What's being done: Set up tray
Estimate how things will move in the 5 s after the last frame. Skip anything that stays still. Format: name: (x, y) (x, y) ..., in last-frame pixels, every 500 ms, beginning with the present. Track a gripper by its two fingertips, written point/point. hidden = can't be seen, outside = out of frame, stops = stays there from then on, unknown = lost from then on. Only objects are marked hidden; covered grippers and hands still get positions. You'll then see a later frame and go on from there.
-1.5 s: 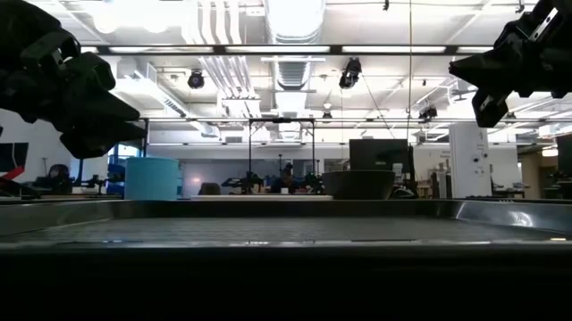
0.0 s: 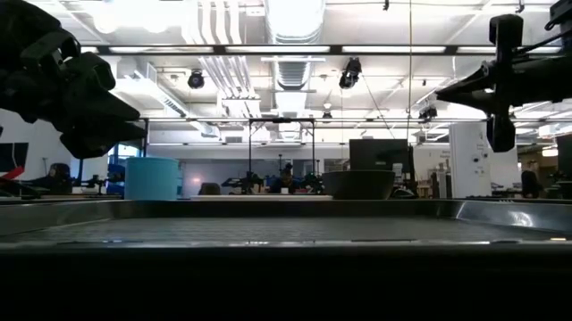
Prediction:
blue cup: (151, 181) (151, 181) (151, 181) (151, 181) (151, 181) (151, 181) (151, 181) (153, 181) (150, 172) (141, 152) (140, 132)
robot's left gripper: (141, 144)/(138, 132) (155, 122)/(157, 105) (164, 71)/(167, 56) (131, 83)/(141, 75) (106, 127)/(125, 127) (117, 141)/(135, 141) (126, 169)/(143, 167) (134, 171)/(141, 171) (133, 169)/(133, 169) (128, 125)/(128, 125) (110, 123)/(110, 123)
robot's right gripper: (434, 97)/(434, 97) (439, 84)/(439, 84) (420, 82)/(420, 82) (397, 105)/(402, 113) (396, 109)/(416, 125) (404, 126)/(426, 140) (404, 126)/(427, 141) (405, 127)/(426, 140) (406, 128)/(427, 141) (408, 131)/(429, 143) (409, 133)/(429, 144)

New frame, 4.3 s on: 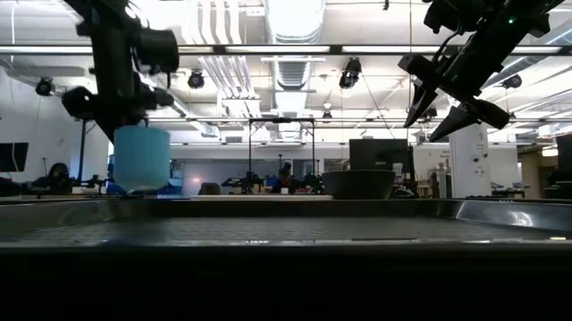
blue cup: (142, 160) (140, 140) (141, 139) (129, 159) (123, 171) stops
robot's left gripper: (122, 149)/(122, 149) (118, 119)/(118, 119) (114, 136)/(114, 136) (106, 150)/(106, 150) (92, 154)/(93, 154) (82, 127)/(99, 127) (71, 45)/(85, 45) (80, 38)/(91, 36) (88, 44)/(98, 42) (81, 69)/(91, 67) (81, 74)/(91, 71)
robot's right gripper: (406, 129)/(427, 141) (409, 133)/(429, 144) (409, 133)/(429, 143) (410, 134)/(428, 143) (403, 127)/(419, 140) (392, 122)/(406, 135) (355, 121)/(360, 127) (341, 150)/(338, 150) (330, 178)/(318, 173) (323, 212)/(309, 204) (313, 210)/(306, 205)

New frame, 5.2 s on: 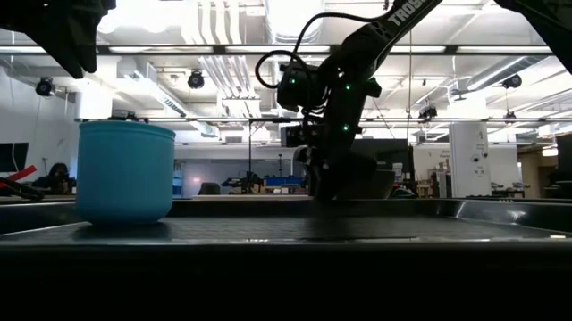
white plate: (262, 200) (293, 189) (278, 155) (316, 110) (336, 103) (284, 132) (274, 179) (265, 217) stops
dark bowl: (358, 186) (389, 186) stops
robot's left gripper: (81, 74)/(91, 71) (83, 74)/(93, 71) (108, 64)/(118, 60) (120, 65)/(129, 60) (79, 56)/(86, 47) (66, 36)/(72, 22) (72, 35)/(78, 21) (67, 32)/(72, 18) (65, 31)/(69, 17) (85, 44)/(92, 34) (87, 54)/(95, 46)
robot's right gripper: (315, 217)/(312, 215) (299, 189)/(299, 189) (303, 127)/(303, 127) (353, 81)/(353, 81) (462, 71)/(461, 71) (466, 118)/(466, 118) (519, 131)/(464, 135) (379, 14)/(381, 42) (366, 103)/(374, 104) (375, 160)/(384, 155) (365, 187)/(376, 183)

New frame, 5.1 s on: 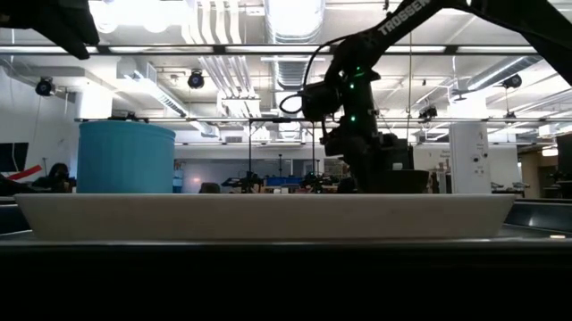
white plate: (265, 217) (265, 217) (265, 217) (265, 217) (262, 217) (253, 217) stops
dark bowl: (391, 186) (388, 185) (343, 128) (344, 105) (299, 137) (259, 144) stops
robot's left gripper: (87, 54)/(95, 46) (85, 54)/(94, 47) (84, 58)/(92, 50) (81, 76)/(90, 66) (21, 83)/(27, 69) (20, 79)/(26, 65) (28, 76)/(34, 61) (17, 68)/(22, 52) (8, 69)/(12, 53) (9, 72)/(12, 56) (12, 72)/(17, 55)
robot's right gripper: (366, 190)/(376, 186) (372, 183)/(372, 183) (347, 115)/(347, 115) (356, 68)/(355, 69) (320, 122)/(319, 122) (294, 61)/(290, 76) (330, 10)/(338, 17) (455, 25)/(461, 32) outside outside outside

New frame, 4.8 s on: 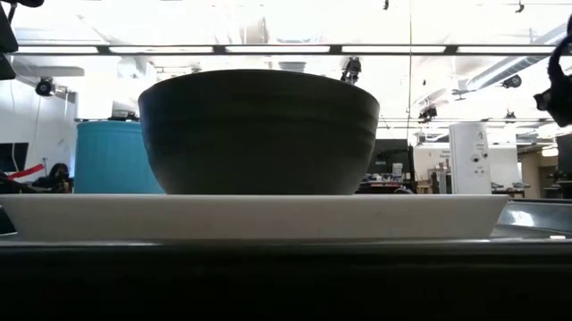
blue cup: (123, 174) (123, 174) (122, 174) (114, 174) (114, 174) (114, 174) (110, 174) (108, 174) stops
white plate: (253, 217) (253, 217) (247, 217) (225, 218) (225, 218) (225, 218) (212, 218) (203, 218) (195, 218) stops
dark bowl: (259, 144) (259, 144) (256, 144) (243, 144) (243, 144) (243, 144) (234, 145) (226, 146) (218, 147) stops
dark serving tray: (286, 230) (286, 230) (283, 230) (271, 230) stops
grey cloth napkin: hidden hidden hidden (560, 185) (534, 197) (528, 206) (526, 212) (519, 215) (511, 217) stops
robot's left gripper: (9, 72)/(13, 56) (27, 69)/(32, 53) (27, 69)/(32, 53) (27, 66)/(32, 50) (26, 61)/(31, 44) (23, 55)/(28, 36) (23, 54)/(27, 36) (23, 57)/(27, 39) (22, 54)/(25, 35) (22, 55)/(25, 36) (48, 75)/(53, 60)
robot's right gripper: outside outside outside outside (529, 185)/(529, 185) (540, 248)/(540, 248) (484, 237)/(491, 236) (449, 173)/(475, 179) (475, 111)/(499, 109) (536, 154)/(564, 149) (532, 189)/(556, 180)

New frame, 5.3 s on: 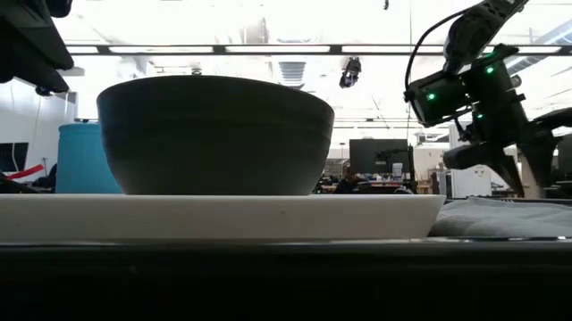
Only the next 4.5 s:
silvery cutlery: hidden hidden hidden (508, 190) (506, 162) (507, 176) (508, 211) (505, 217) stops
robot's left gripper: (67, 85)/(73, 72) (85, 95)/(92, 84) (85, 95)/(93, 84) (87, 92)/(94, 80) (86, 90)/(94, 77) (87, 89)/(93, 77) (75, 85)/(81, 71) (65, 87)/(69, 73) (58, 86)/(62, 72) (58, 84)/(62, 70)
robot's right gripper: (526, 195)/(544, 188) (534, 210)/(557, 205) (537, 218)/(550, 215) (514, 206)/(516, 206) (472, 164)/(473, 164) (486, 163)/(487, 163) (449, 214)/(456, 214) (437, 200)/(456, 201) (411, 152)/(426, 151) (413, 169)/(425, 168)

